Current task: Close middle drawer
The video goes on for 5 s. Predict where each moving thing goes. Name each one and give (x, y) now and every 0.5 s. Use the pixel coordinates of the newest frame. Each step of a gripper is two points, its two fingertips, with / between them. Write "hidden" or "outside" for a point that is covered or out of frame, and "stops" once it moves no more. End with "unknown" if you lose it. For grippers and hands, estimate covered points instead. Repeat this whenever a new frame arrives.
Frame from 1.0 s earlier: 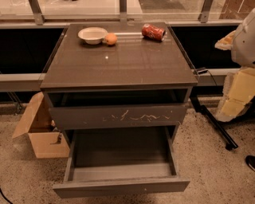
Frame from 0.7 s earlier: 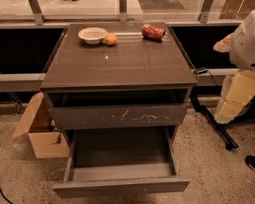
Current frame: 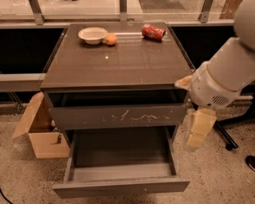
robot gripper: (175, 84)/(190, 149) (160, 103)/(173, 165) (151, 116)/(165, 175) (141, 135)/(155, 188) (135, 155)/(146, 194) (134, 172)/(139, 191) (135, 183)/(136, 188) (132, 191)/(134, 195) (131, 194)/(133, 199) (133, 193)/(135, 198) (138, 186)/(140, 197)

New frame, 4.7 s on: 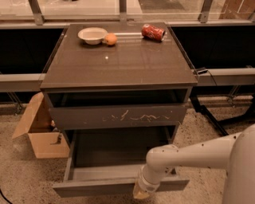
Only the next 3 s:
grey wooden drawer: (121, 162) (121, 156) (121, 149) (120, 143) (120, 139) (120, 137) (120, 134)
robot gripper: (134, 192)/(136, 198) (140, 182)/(142, 197) (146, 169)/(149, 197) (151, 156)/(155, 194) (153, 150)/(158, 184) (157, 145)/(160, 179) (161, 140)/(163, 175)

